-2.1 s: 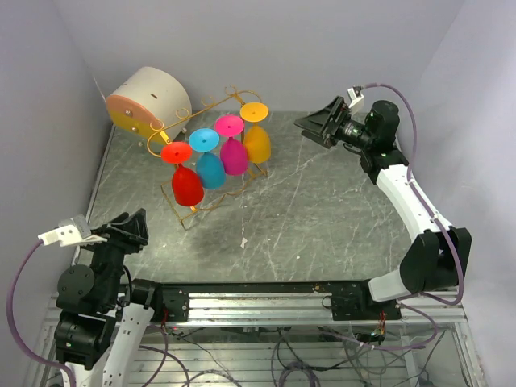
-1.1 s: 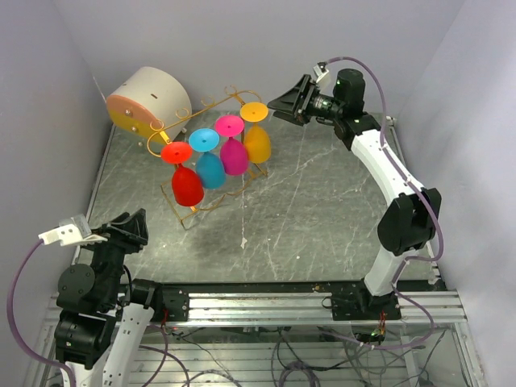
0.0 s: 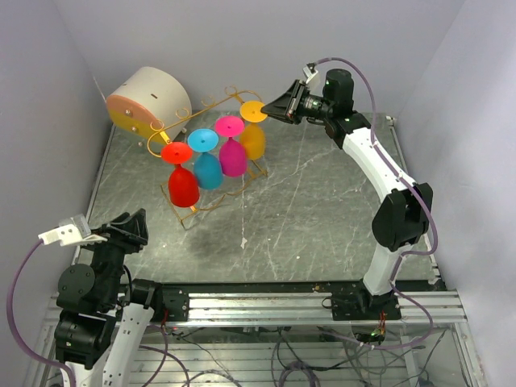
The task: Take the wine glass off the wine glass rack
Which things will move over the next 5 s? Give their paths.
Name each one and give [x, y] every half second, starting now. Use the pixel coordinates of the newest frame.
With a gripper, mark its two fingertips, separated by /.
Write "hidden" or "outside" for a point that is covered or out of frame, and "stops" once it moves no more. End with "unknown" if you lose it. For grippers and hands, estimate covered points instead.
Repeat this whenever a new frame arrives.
yellow wine glass: [252, 132] [255, 127] [257, 130] [260, 131] [260, 132] [262, 137] [300, 150] [347, 166] [344, 158] [334, 165] [331, 166]
robot's left gripper: [127, 213]/[141, 208] [127, 213]/[141, 208] [127, 213]/[142, 209] [127, 214]/[142, 209] [127, 214]/[142, 209] [127, 214]/[142, 209] [135, 193]/[151, 190] [198, 157]/[204, 155] [244, 162]/[254, 159] [257, 175]/[270, 170] [264, 204]/[276, 198]
robot's right gripper: [262, 111]/[263, 112] [261, 108]/[261, 108] [268, 110]/[268, 111] [272, 112]/[272, 112] [270, 113]/[271, 113] [270, 117]/[270, 118] [299, 143]/[300, 143] [339, 172]/[340, 172] [331, 157]/[332, 157] [307, 169]/[307, 168] [303, 199]/[304, 199]

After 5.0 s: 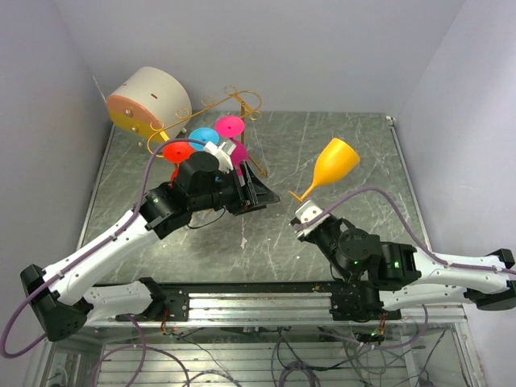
yellow wine glass: [331, 166] [319, 172] [318, 173] [320, 174] [320, 179] [315, 179] [302, 169] [269, 149] [262, 149] [266, 159] [255, 161]
robot's left gripper: [264, 205]/[277, 198] [270, 202]/[281, 194] [275, 206]/[285, 197] [278, 207]/[287, 198] [286, 204]/[286, 204] [282, 202]/[282, 202] [270, 191]/[270, 191] [239, 172]/[239, 172] [233, 173]/[233, 173] [226, 177]/[226, 177] [215, 176]/[215, 176]
robot's right gripper: [302, 200]/[303, 199] [292, 209]/[293, 209] [289, 212]/[290, 211] [289, 210]/[289, 210] [287, 212]/[287, 212] [304, 213]/[314, 207] [305, 222]/[316, 217] [325, 213]/[338, 209] [398, 173]/[407, 174] [441, 144]/[452, 146] [409, 128]/[428, 128]

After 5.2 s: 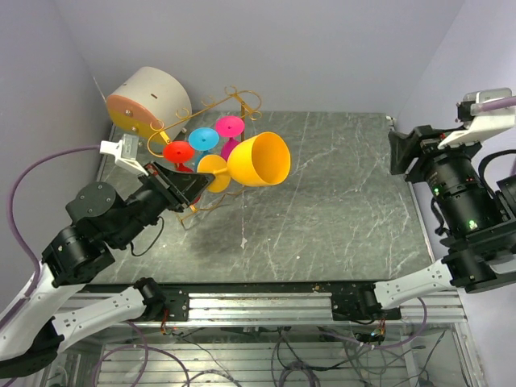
yellow wine glass: [251, 161] [239, 166] [229, 165] [232, 165] [236, 163] [234, 162] [220, 166] [207, 170] [198, 174] [203, 174] [214, 173]
robot's left gripper: [213, 175]/[213, 175] [196, 179]/[196, 179] [188, 176]/[188, 176] [187, 176]/[187, 176] [194, 171]/[194, 171] [192, 169]/[192, 169] [185, 171]/[185, 171] [163, 180]/[163, 180] [157, 183]/[157, 183] [162, 186]/[162, 186] [174, 183]/[174, 183]
robot's right gripper: [392, 130]/[417, 127] [437, 115]/[447, 115] outside outside outside [427, 98]/[435, 98] [310, 167]/[321, 164] [315, 192]/[316, 192] [338, 155]/[340, 155] [340, 107]/[341, 107] [375, 92]/[378, 92]

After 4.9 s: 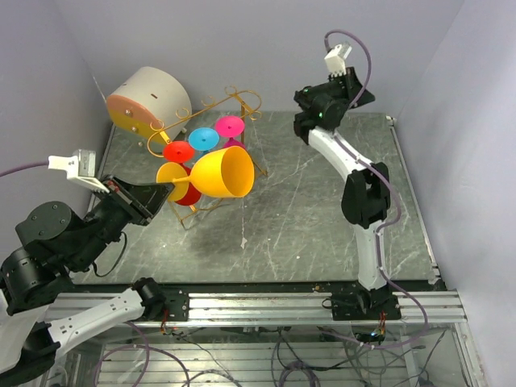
yellow wine glass: [214, 173] [224, 168] [245, 167] [263, 174] [275, 177] [284, 169] [296, 149] [308, 144] [312, 149] [310, 157] [310, 162]
robot's left gripper: [172, 183]/[172, 183] [184, 177]/[184, 177] [204, 175]/[204, 175] [223, 180]/[223, 180] [233, 180]/[233, 180] [243, 180]/[243, 180] [233, 177]/[242, 177] [211, 176]/[222, 176] [189, 181]/[200, 181] [178, 189]/[189, 188] [168, 193]/[183, 193]
robot's right gripper: [372, 97]/[374, 97] [344, 43]/[357, 43] [320, 115]/[320, 115] [308, 172]/[314, 164] [307, 172]/[312, 164] [307, 167]/[308, 165] [320, 141]/[321, 141] [339, 131]/[339, 132] [327, 145]/[328, 145] [324, 154]/[325, 154] [321, 137]/[332, 139]

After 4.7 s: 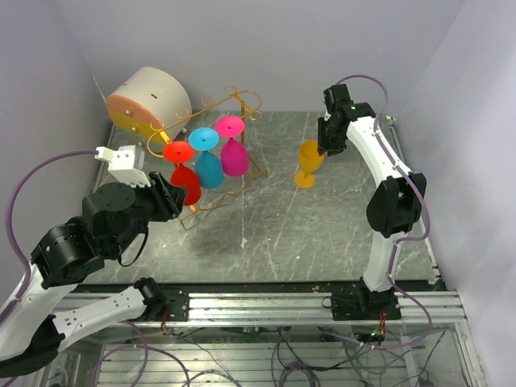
pink wine glass: [233, 148] [233, 148] [233, 148] [233, 148] [233, 148] [233, 146] [235, 141] [236, 144] [244, 149] [265, 158] [315, 153]
robot's left gripper: [174, 190]/[186, 189] [168, 193]/[184, 192] [170, 193]/[185, 191] [170, 193]/[185, 191] [168, 193]/[183, 191] [166, 194]/[181, 192] [166, 194]/[181, 192] [166, 194]/[181, 192] [166, 194]/[181, 192] [182, 192]/[197, 190] [232, 189]/[244, 182]
robot's right gripper: [321, 154]/[328, 154] [288, 124]/[298, 126] [246, 129]/[253, 133] [241, 126]/[246, 130] [238, 126]/[243, 130] [239, 125]/[240, 127] [241, 125]/[241, 126] [248, 125]/[248, 126] [247, 132]/[247, 133] [268, 151]/[268, 151] [309, 164]/[310, 164]

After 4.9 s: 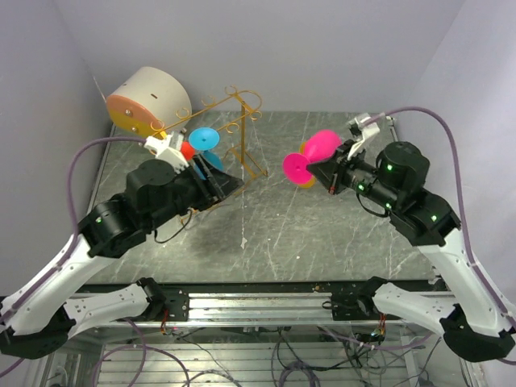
pink wine glass: [314, 154] [323, 141] [318, 145] [312, 148] [308, 156] [310, 167] [305, 176] [281, 175] [261, 188] [243, 200] [238, 202]
robot's left gripper: [229, 188]/[241, 182] [253, 190]/[262, 179] [267, 189]/[275, 177] [262, 187]/[269, 175] [264, 188]/[271, 176] [271, 192]/[272, 190] [270, 188]/[270, 188] [241, 186]/[241, 186] [220, 196]/[220, 196] [202, 208]/[202, 208] [196, 207]/[196, 207]
robot's right gripper: [308, 165]/[308, 164] [307, 163]/[308, 163] [295, 181]/[296, 180] [293, 187]/[294, 186] [279, 198]/[280, 197] [274, 208]/[275, 207] [275, 211]/[278, 207] [294, 215]/[304, 205] [315, 204]/[327, 195] [318, 148]/[337, 144] [326, 109]/[327, 109]

